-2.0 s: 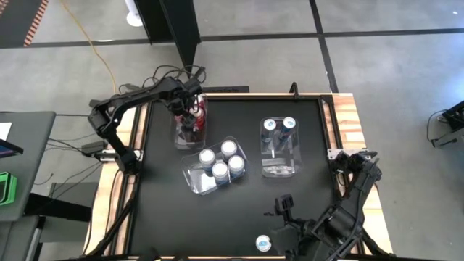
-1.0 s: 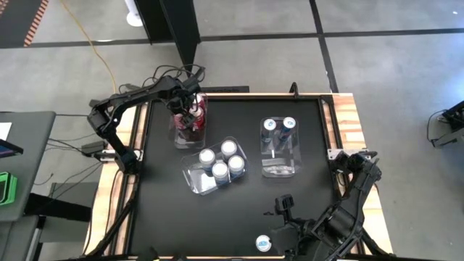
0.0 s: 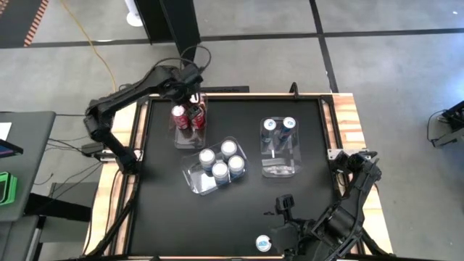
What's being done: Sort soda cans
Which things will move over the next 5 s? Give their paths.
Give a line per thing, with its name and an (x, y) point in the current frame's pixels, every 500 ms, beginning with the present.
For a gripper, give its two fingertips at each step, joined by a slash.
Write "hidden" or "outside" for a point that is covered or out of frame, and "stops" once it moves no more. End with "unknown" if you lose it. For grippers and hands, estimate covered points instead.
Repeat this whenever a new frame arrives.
slim dark blue can: (262, 243) (262, 243) (262, 243) hidden hidden hidden hidden hidden (271, 148) (267, 144) (266, 143)
robot's left gripper: (183, 98)/(192, 111) (186, 110)/(195, 126) (191, 138)/(199, 157) (191, 159)/(199, 179) (182, 167)/(190, 188) (179, 173)/(188, 192) (181, 173)/(190, 190) (181, 165)/(192, 182) (178, 149)/(190, 165) stops
robot's right gripper: (269, 241)/(264, 214) (269, 250)/(265, 223) outside/(262, 235) (263, 259)/(260, 235) (261, 257)/(257, 238) (262, 246)/(260, 232) (257, 221)/(256, 207) (266, 159)/(269, 147) (275, 148)/(279, 137) (267, 145)/(272, 135) (263, 146)/(269, 138)

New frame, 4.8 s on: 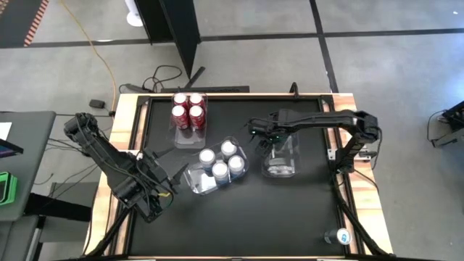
robot's left gripper: (177, 147)/(189, 163) (177, 149)/(189, 165) (178, 150)/(189, 166) (178, 150)/(189, 166) (178, 150)/(189, 166) (178, 150)/(189, 166) (179, 146)/(191, 162) (181, 138)/(195, 151) (185, 130)/(199, 141) stops
robot's right gripper: (264, 145)/(270, 136) (261, 146)/(268, 137) (260, 144)/(268, 133) (259, 142)/(269, 130) (262, 134)/(273, 121) (287, 166)/(294, 150) (328, 215)/(329, 195) (352, 234)/(354, 213) (347, 245)/(349, 224) (342, 249)/(343, 228) (337, 249)/(338, 231)

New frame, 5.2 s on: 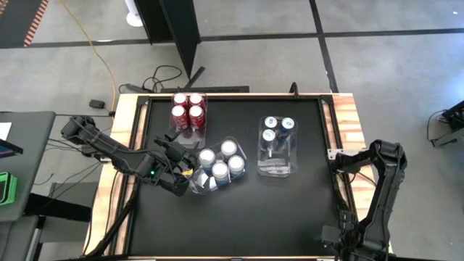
slim dark blue can: hidden (324, 235) (304, 202) (285, 156) (280, 144) (281, 141) hidden hidden hidden (282, 140) (282, 140)
robot's left gripper: (185, 129)/(199, 141) (185, 130)/(199, 143) (187, 131)/(199, 145) (187, 133)/(200, 147) (182, 140)/(194, 154) stops
robot's right gripper: (337, 248)/(338, 234) (328, 239)/(329, 225) (307, 207)/(310, 194) (287, 154)/(293, 143) (286, 146)/(292, 136) (284, 144)/(291, 135) (282, 143)/(289, 135) (280, 142)/(287, 134) (279, 143)/(287, 133) (278, 143)/(287, 132) (278, 136)/(287, 125)

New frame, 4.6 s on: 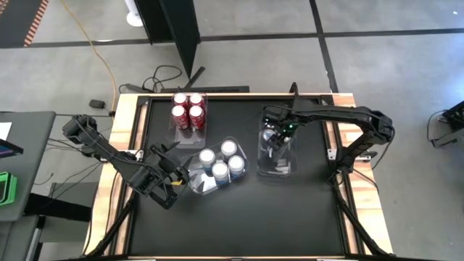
clear plastic bin: (214, 167) (214, 167) (214, 167) (214, 167) (214, 167) (217, 166) (220, 166) (223, 165) (226, 166) stops
silver and blue can: (207, 160) (207, 160) (207, 160) (207, 160) (208, 160) (211, 160) (213, 160) (216, 160) stops
silver and blue can: (220, 173) (220, 173) (220, 173) (220, 173) (221, 173) (224, 173) (227, 172) (230, 172) stops
silver and blue can: (236, 167) (236, 167) (236, 167) (236, 167) (237, 167) (239, 166) (242, 165) (244, 164) stops
robot's left gripper: (181, 142)/(193, 156) (181, 142)/(193, 156) (180, 154)/(189, 168) (171, 160)/(177, 169) (180, 174)/(180, 174) (189, 178)/(189, 178) (195, 177)/(195, 177) (200, 180)/(200, 180) (203, 184)/(203, 184) (187, 183)/(188, 184) (192, 166)/(192, 166)
robot's right gripper: (276, 142)/(285, 132) (275, 135)/(285, 123) (255, 155)/(261, 139) (256, 180)/(259, 166) (262, 182)/(262, 181) stops

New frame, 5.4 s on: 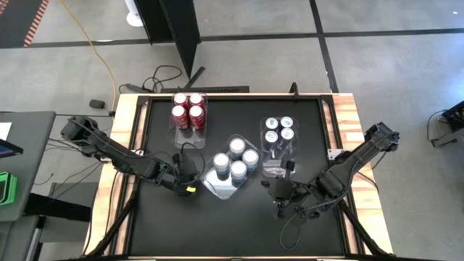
clear plastic bin: (231, 167) (232, 168) (232, 168) (231, 167) (229, 164) (227, 161) (225, 158) stops
silver and blue can: (222, 165) (222, 166) (223, 166) (222, 166) (220, 164) (218, 162) (215, 160) stops
silver and blue can: (237, 150) (237, 150) (237, 150) (235, 149) (230, 145) (225, 142) (220, 140) stops
silver and blue can: (239, 173) (239, 173) (240, 173) (239, 171) (237, 166) (235, 162) (233, 158) stops
silver and blue can: (249, 160) (250, 160) (250, 160) (248, 158) (245, 153) (241, 147) (236, 143) stops
robot's left gripper: (199, 172)/(200, 173) (201, 175)/(201, 176) (201, 175)/(201, 176) (203, 178)/(203, 178) (202, 178)/(203, 179) (202, 178)/(202, 179) (203, 180)/(203, 181) (202, 179)/(202, 180) (201, 179)/(202, 180) (198, 190)/(198, 190) (206, 197)/(206, 198)
robot's right gripper: (261, 184)/(261, 184) (255, 198)/(255, 198) (247, 186)/(247, 185) (243, 178)/(243, 178) (242, 170)/(242, 170) (241, 164)/(242, 164) (241, 160)/(241, 159) (240, 156)/(240, 155) (246, 165)/(246, 165) (249, 190)/(249, 189) (230, 208)/(230, 208)

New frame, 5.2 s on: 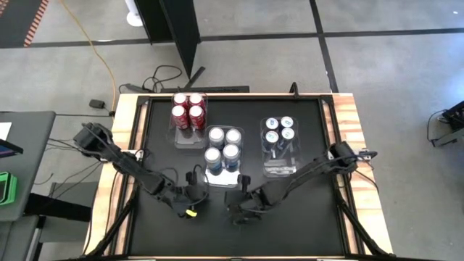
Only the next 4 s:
clear plastic bin: (223, 157) (223, 150) (223, 137) (224, 130) stops
silver and blue can: (213, 159) (213, 153) (214, 139) (215, 131) stops
silver and blue can: (217, 138) (218, 133) (219, 121) (220, 113) stops
silver and blue can: (231, 156) (232, 150) (232, 137) (232, 130) stops
silver and blue can: (233, 141) (234, 135) (235, 123) (235, 116) stops
robot's left gripper: (209, 196)/(209, 197) (214, 182)/(214, 183) (216, 169)/(216, 170) (216, 165)/(216, 165) (220, 172)/(220, 173) (208, 175)/(208, 176) (200, 174)/(200, 175) (199, 172)/(200, 173) (200, 167)/(201, 168)
robot's right gripper: (228, 198)/(228, 198) (228, 180)/(228, 180) (231, 165)/(231, 165) (234, 156)/(234, 156) (237, 179)/(237, 179) (266, 193)/(266, 193) (293, 190)/(293, 190) (302, 160)/(302, 160) (307, 145)/(307, 145)

